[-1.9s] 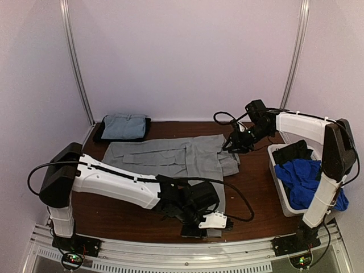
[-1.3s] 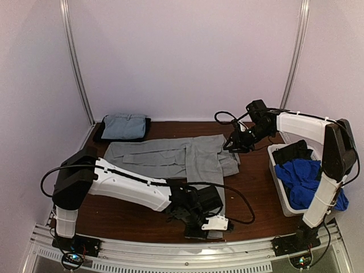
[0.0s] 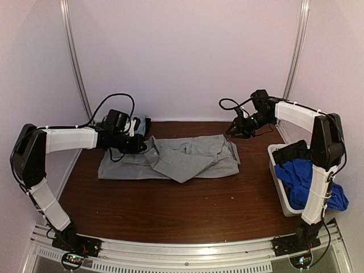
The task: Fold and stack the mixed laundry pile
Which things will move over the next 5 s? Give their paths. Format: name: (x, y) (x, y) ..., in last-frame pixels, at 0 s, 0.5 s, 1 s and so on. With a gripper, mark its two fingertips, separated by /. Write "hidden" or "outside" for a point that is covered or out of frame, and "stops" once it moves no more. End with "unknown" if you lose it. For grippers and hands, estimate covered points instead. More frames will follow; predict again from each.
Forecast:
gray long-sleeved shirt: (171, 159) (171, 159) (171, 159) (171, 159) (171, 159) (171, 159) (171, 159) (177, 160) (188, 169) (192, 176) (190, 176)
robot's left gripper: (146, 147)/(146, 147) (130, 142)/(130, 142) (124, 143)/(124, 143) (121, 145)/(121, 145) (116, 147)/(116, 147) (120, 148)/(120, 148) (110, 145)/(121, 143) (115, 149)/(125, 147) (131, 175)/(138, 177) (143, 167)/(159, 176) (157, 155)/(172, 159)
robot's right gripper: (227, 133)/(232, 136) (222, 136)/(227, 139) (217, 138)/(222, 141) (212, 139)/(217, 142) (209, 139)/(214, 142) (206, 133)/(211, 136) (198, 134)/(204, 137) (202, 153)/(208, 156) (212, 146)/(218, 148) (214, 132)/(221, 134) (224, 157)/(232, 159)

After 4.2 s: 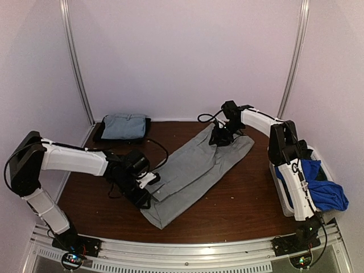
gray long-sleeved shirt: (193, 175) (190, 176) (190, 176) (190, 179) (190, 181) (188, 178) (186, 173) (184, 168) stops
robot's left gripper: (141, 200)/(149, 206) (149, 150)/(166, 153) (155, 168)/(164, 172) (157, 197)/(160, 198) (147, 190)/(154, 190) (158, 169)/(165, 169) (163, 154)/(169, 154) (144, 136)/(161, 137) (115, 132)/(135, 134) (130, 195)/(140, 194) (140, 204)/(146, 204)
robot's right gripper: (210, 144)/(217, 146) (221, 130)/(229, 132) (221, 161)/(229, 163) (204, 155)/(211, 156) (207, 153)/(214, 154) (207, 167)/(213, 168) (206, 164)/(211, 166) (213, 147)/(221, 148) (228, 122)/(244, 128) (204, 195)/(217, 200) (206, 203)/(215, 206)

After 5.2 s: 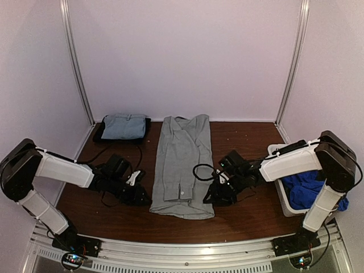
gray long-sleeved shirt: (184, 168) (183, 173) (183, 176) (185, 162) (187, 150) stops
robot's left gripper: (147, 203)/(151, 202) (153, 205)/(153, 205) (147, 205)/(147, 205) (158, 171)/(158, 171) (167, 145)/(167, 145) (158, 148)/(162, 146) (151, 151)/(157, 148) (158, 160)/(164, 158) (163, 164)/(171, 160) (179, 131)/(186, 127) (172, 133)/(179, 130)
robot's right gripper: (204, 202)/(211, 205) (207, 205)/(207, 205) (209, 208)/(209, 208) (209, 170)/(209, 170) (206, 143)/(206, 143) (205, 140)/(213, 145) (213, 152)/(218, 155) (193, 144)/(197, 146) (194, 143)/(200, 146) (206, 136)/(212, 139) (194, 139)/(199, 143)

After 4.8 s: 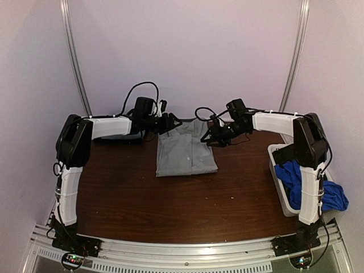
gray long-sleeved shirt: (186, 149) (186, 149) (187, 161) (185, 171) (184, 170) (187, 173) (187, 173) (187, 175) (192, 192) (197, 199) (202, 196)
robot's left gripper: (174, 128)/(182, 124) (177, 147)/(183, 144) (173, 167)/(177, 164) (169, 167)/(174, 165) (168, 165)/(173, 162) (153, 154)/(165, 165) (165, 196)/(167, 212) (172, 195)/(172, 196) (173, 209)/(173, 209) (180, 212)/(180, 213) (189, 181)/(189, 182)
robot's right gripper: (201, 141)/(207, 145) (184, 149)/(188, 152) (191, 172)/(194, 175) (184, 155)/(188, 159) (183, 163)/(186, 167) (187, 158)/(191, 161) (180, 170)/(184, 172) (179, 174)/(182, 175) (179, 186)/(185, 187) (188, 162)/(193, 163) (189, 178)/(193, 179)

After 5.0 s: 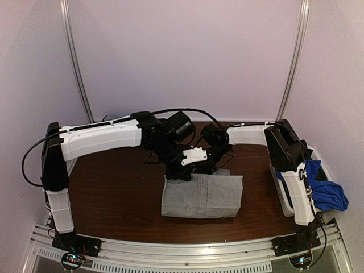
gray long-sleeved shirt: (202, 195) (200, 190) (198, 188) (197, 191) (194, 203) (193, 210) (193, 210) (193, 207) stops
robot's left gripper: (189, 179)/(189, 180) (186, 171)/(186, 172) (182, 154)/(186, 163) (156, 182)/(165, 186) (152, 189)/(160, 189) (157, 189)/(165, 189) (169, 183)/(170, 183) (178, 168)/(179, 168) (184, 166)/(185, 166) (150, 165)/(166, 167) (151, 199)/(163, 197)
robot's right gripper: (189, 179)/(193, 179) (189, 178)/(194, 179) (208, 141)/(215, 144) (204, 164)/(210, 165) (203, 189)/(209, 190) (205, 181)/(211, 183) (204, 189)/(205, 189) (203, 189)/(203, 189) (202, 188)/(202, 188) (207, 189)/(207, 189) (210, 194)/(210, 194)

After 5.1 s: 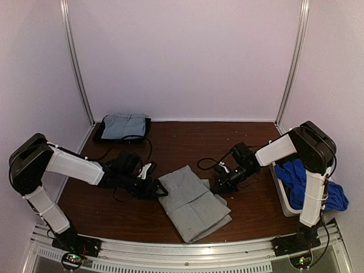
gray long-sleeved shirt: (193, 204) (182, 182) (177, 173) (177, 173) (177, 174) (180, 177) (182, 179) stops
robot's left gripper: (157, 195)/(167, 193) (155, 152)/(167, 150) (174, 163)/(189, 168) (185, 168)/(200, 173) (187, 173)/(194, 176) (193, 171)/(193, 171) (194, 176)/(194, 176) (196, 178)/(197, 178) (182, 170)/(194, 169) (155, 158)/(173, 155) (160, 165)/(175, 161)
robot's right gripper: (210, 192)/(210, 193) (202, 169)/(203, 170) (202, 165)/(203, 167) (200, 172)/(201, 172) (200, 170)/(200, 170) (199, 170)/(200, 170) (199, 170)/(199, 171) (199, 171)/(199, 171) (205, 164)/(207, 168) (210, 159)/(215, 165) (190, 172)/(195, 176)

